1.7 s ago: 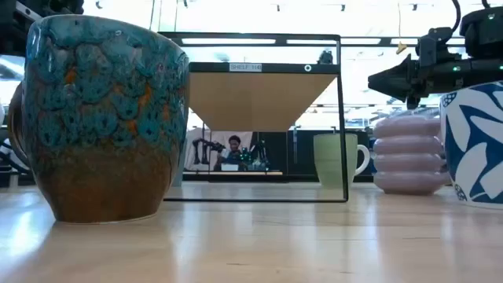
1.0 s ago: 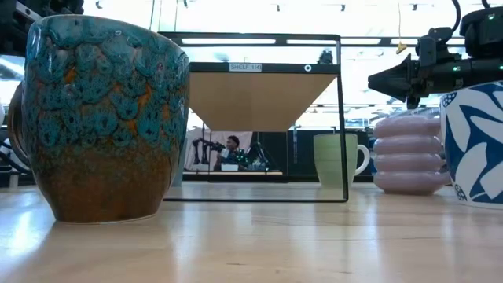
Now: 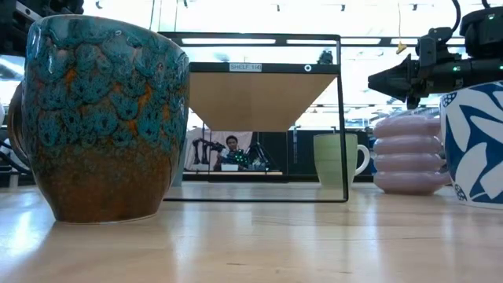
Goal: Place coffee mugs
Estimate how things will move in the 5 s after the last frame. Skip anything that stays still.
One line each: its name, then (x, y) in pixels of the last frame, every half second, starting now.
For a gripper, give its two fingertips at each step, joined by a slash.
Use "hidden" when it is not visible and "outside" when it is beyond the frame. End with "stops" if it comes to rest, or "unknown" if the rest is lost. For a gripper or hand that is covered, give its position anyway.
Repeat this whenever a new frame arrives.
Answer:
light green mug: (339, 160) (339, 160) (339, 160) (339, 160) (339, 160) (339, 160) (339, 160) (339, 160) (338, 159) (334, 145) (327, 127)
robot's left gripper: (129, 44)/(128, 43) (129, 44)/(128, 43) (129, 42)/(128, 41) outside outside (137, 3)/(137, 2) outside stops
robot's right gripper: (366, 80)/(366, 86) (366, 80)/(366, 86) (366, 73)/(367, 80) (361, 73)/(361, 82) (348, 100)/(349, 105) (340, 111)/(338, 110) (341, 123)/(334, 120) (341, 134)/(334, 132) (344, 151)/(338, 150) (345, 147)/(344, 147) (323, 97)/(322, 97)

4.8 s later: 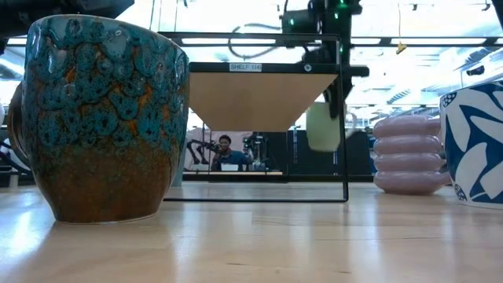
robot's right gripper: (333, 118)/(331, 118) (307, 77)/(306, 77) (284, 77)/(283, 77) (282, 87)/(281, 88) (281, 88)/(280, 89) (278, 88)/(277, 89) (276, 88)/(275, 89) (269, 86)/(269, 87) (271, 86)/(271, 87) (273, 72)/(272, 72) (298, 52)/(299, 54)

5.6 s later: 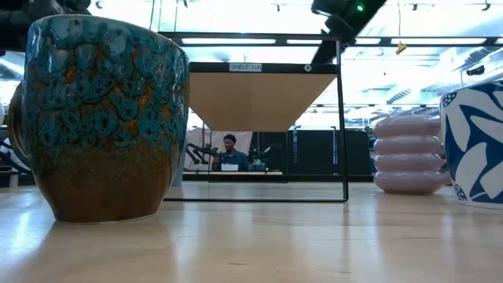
gray-blue mug: (165, 160) (165, 160) (165, 160) (165, 160) (165, 160) (165, 160) hidden hidden hidden (213, 79) hidden
robot's left gripper: (143, 43)/(142, 42) (159, 55)/(159, 55) (162, 101)/(162, 100) (164, 112)/(166, 110) (162, 129)/(160, 128) (160, 141)/(158, 141) (154, 151)/(154, 151) (152, 117)/(151, 117) (187, 74)/(186, 75) (214, 81)/(212, 82) (214, 92)/(213, 92)
robot's right gripper: (309, 69)/(312, 69) (314, 69)/(316, 69) (324, 81)/(324, 80) (325, 77)/(325, 76) (326, 73)/(325, 72) stops

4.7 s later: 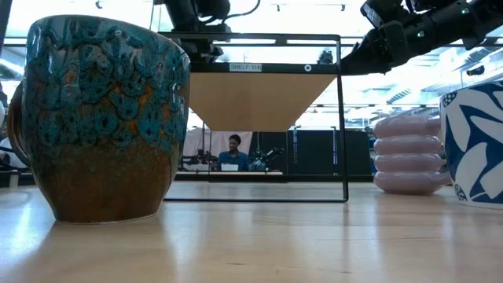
robot's left gripper: (212, 91)/(211, 91) (214, 91)/(213, 92) (217, 90)/(216, 91) (224, 86)/(221, 88) (222, 87)/(219, 89) (221, 86)/(220, 88) (221, 86)/(220, 88) (219, 78)/(217, 81) (191, 69)/(191, 69) (137, 87)/(137, 82) (139, 113)/(140, 110)

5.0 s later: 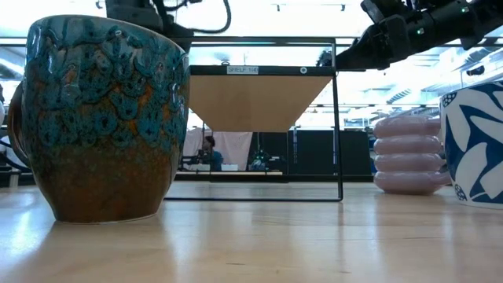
yellow mug: hidden hidden hidden hidden hidden hidden hidden (199, 53) (218, 65) (224, 75) (223, 81)
robot's left gripper: (139, 113)/(140, 110) (146, 130)/(148, 127) (120, 135)/(120, 134) (124, 128)/(122, 127) (138, 113)/(137, 111) (126, 145)/(126, 145) (152, 102)/(151, 101) (194, 44)/(194, 44) (218, 61)/(217, 60) (220, 70)/(219, 69) (219, 78)/(218, 78)

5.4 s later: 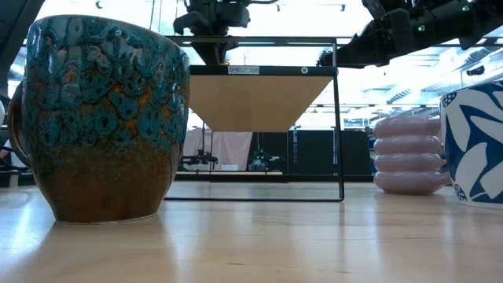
robot's left gripper: (220, 78)/(217, 78) (220, 80)/(216, 79) (219, 76)/(215, 76) (219, 72)/(215, 72) (217, 70)/(214, 70) (218, 67)/(214, 69) (216, 52)/(213, 51) (203, 45)/(201, 43) (196, 73)/(195, 71) (194, 72)/(192, 71) (188, 55)/(187, 53)
robot's right gripper: (323, 60)/(319, 63) (323, 60)/(319, 63) (323, 60)/(319, 63) (323, 60)/(319, 63) (322, 59)/(319, 62) (323, 59)/(319, 62) (325, 66)/(321, 69) (329, 76)/(325, 79) (339, 83)/(336, 87) (352, 84)/(351, 91) (376, 99)/(378, 103)

